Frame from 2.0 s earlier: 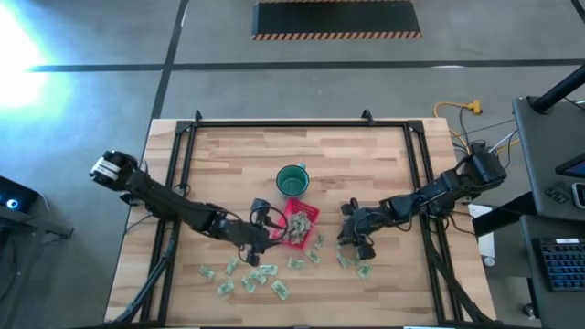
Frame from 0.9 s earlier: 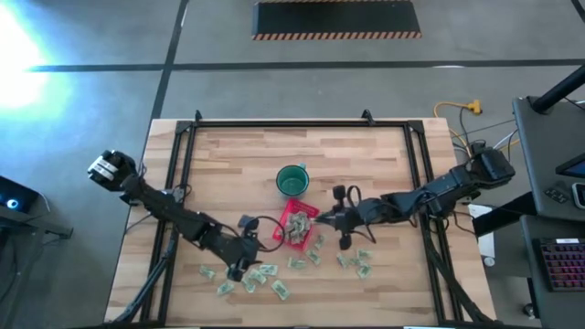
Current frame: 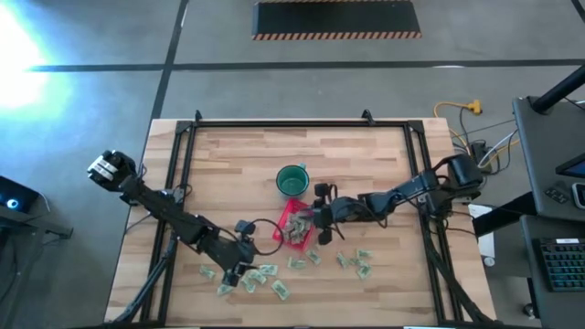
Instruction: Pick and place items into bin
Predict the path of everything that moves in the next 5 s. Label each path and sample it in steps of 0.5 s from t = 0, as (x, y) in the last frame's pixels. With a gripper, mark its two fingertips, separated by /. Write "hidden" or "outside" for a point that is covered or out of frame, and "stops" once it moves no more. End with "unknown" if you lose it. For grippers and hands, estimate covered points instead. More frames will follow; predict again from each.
small green packet: hidden hidden hidden hidden hidden hidden (275, 235) (281, 231) (289, 226) stops
robot's left gripper: (261, 255)/(258, 266) (243, 261)/(242, 272) (236, 262)/(237, 272) (233, 260)/(235, 270) (233, 261)/(233, 265) (237, 262)/(237, 263) (267, 239)/(267, 239) (288, 220)/(288, 220) (291, 221)/(291, 221) (292, 218)/(291, 225) (292, 221)/(290, 229)
robot's right gripper: (300, 215)/(300, 211) (311, 221)/(310, 213) (316, 227)/(314, 220) (317, 227)/(316, 220) (318, 227)/(317, 221) (318, 227)/(317, 221) (319, 226)/(318, 221) (327, 225)/(326, 221) (330, 225)/(330, 221) (335, 229)/(334, 225) (341, 248)/(339, 244)

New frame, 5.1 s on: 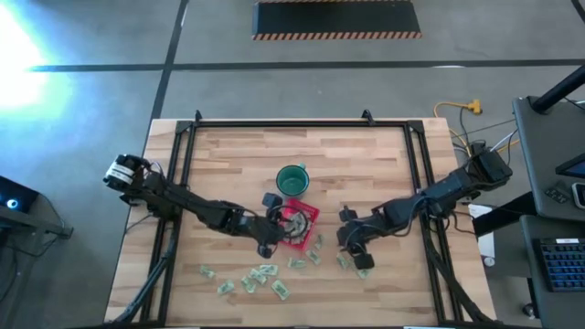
small green packet: (343, 260) (343, 260) (343, 260) (343, 260) (335, 254) (322, 245) (305, 215) stops
robot's left gripper: (292, 221)/(290, 230) (290, 223)/(288, 232) (289, 223)/(288, 232) (289, 223)/(288, 232) (289, 223)/(287, 232) (270, 227)/(269, 236) (259, 239)/(258, 248) (260, 239)/(258, 248) (259, 239)/(258, 248) (259, 249)/(257, 258) (266, 261)/(263, 270)
robot's right gripper: (341, 251)/(340, 247) (340, 259)/(338, 255) (341, 262)/(338, 253) (340, 259)/(339, 256) (337, 258)/(337, 258) (324, 246)/(324, 246) (307, 215)/(307, 215) (304, 211)/(304, 211) (305, 215)/(303, 207) (317, 228)/(315, 221) (326, 231)/(324, 225)

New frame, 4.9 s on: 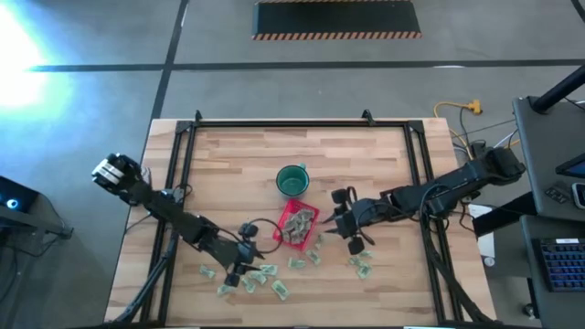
small green packet: (268, 270) (268, 270) (268, 270) (268, 269) (273, 256) (284, 238) (291, 233) stops
robot's left gripper: (264, 260)/(262, 269) (269, 263)/(266, 271) (268, 264)/(266, 272) (266, 266)/(266, 268) (269, 257)/(269, 257) (283, 233)/(283, 233) (284, 229)/(283, 232) stops
robot's right gripper: (325, 230)/(323, 224) (326, 232)/(325, 226) (327, 232)/(325, 227) (327, 232)/(325, 227) (327, 232)/(326, 227) (327, 231)/(326, 227) (329, 232)/(328, 228) (330, 240)/(328, 235) (324, 243)/(322, 239) (321, 244)/(319, 240) (320, 239)/(319, 235)

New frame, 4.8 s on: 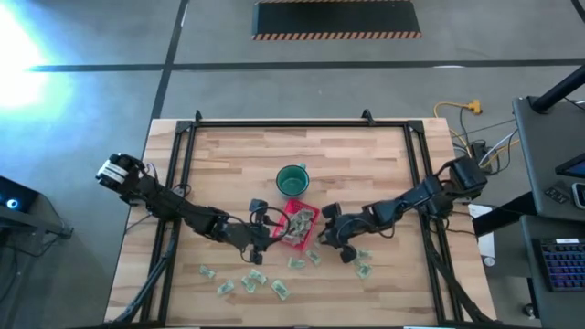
small green packet: (319, 241) (320, 239) (326, 235) (311, 226) (306, 223) stops
robot's left gripper: (283, 226)/(282, 236) (283, 226)/(282, 236) (283, 226)/(282, 237) (282, 226)/(282, 236) (282, 227)/(281, 238) (279, 232)/(277, 243) (269, 263)/(265, 273) (264, 267)/(259, 277) (265, 271)/(260, 281) (263, 273)/(260, 280) (264, 275)/(263, 275)
robot's right gripper: (320, 242)/(318, 237) (321, 238)/(320, 235) (327, 235)/(326, 233) (313, 227)/(313, 225) (305, 215)/(304, 213) (306, 218)/(305, 209) (311, 223)/(310, 215) (315, 229)/(313, 221) stops

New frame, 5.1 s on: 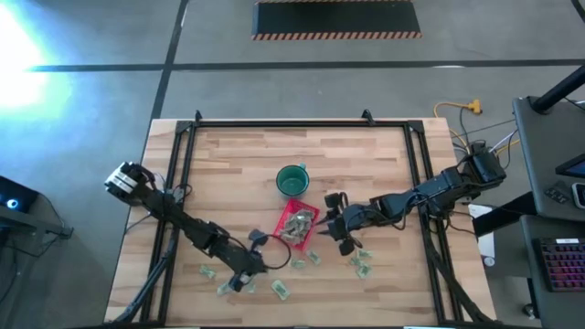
small green packet: (262, 271) (286, 246) (288, 238) (290, 232) stops
robot's left gripper: (267, 270)/(267, 271) (286, 245)/(286, 246) (292, 225)/(292, 226) (293, 224)/(292, 232) stops
robot's right gripper: (318, 231)/(316, 225) (319, 231)/(317, 225) (322, 231)/(321, 226) (329, 236)/(328, 231) (344, 259)/(342, 255) (353, 261)/(352, 257) (352, 259)/(351, 254) (354, 258)/(352, 250) (357, 258)/(355, 250) (357, 254)/(357, 253) (345, 250)/(345, 250)

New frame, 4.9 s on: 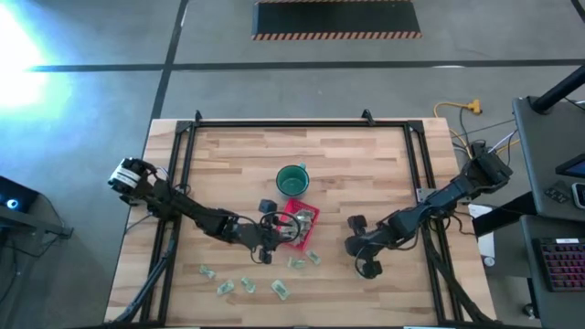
small green packet: hidden (316, 233) (304, 208) (303, 212) (303, 215) stops
robot's left gripper: (292, 225)/(291, 235) (291, 229)/(290, 238) (289, 232)/(287, 242) (288, 233)/(287, 242) (288, 234)/(287, 244) (274, 253)/(271, 263) (261, 274)/(257, 284) (256, 283)/(251, 293) (257, 284)/(251, 293) (257, 284)/(252, 291) (257, 284)/(257, 284)
robot's right gripper: (349, 252)/(349, 252) (317, 230)/(317, 230) (305, 204)/(305, 204) (304, 212)/(304, 211) (304, 215)/(303, 207) (315, 226)/(313, 217) (324, 233)/(322, 225) (325, 237)/(323, 230) stops

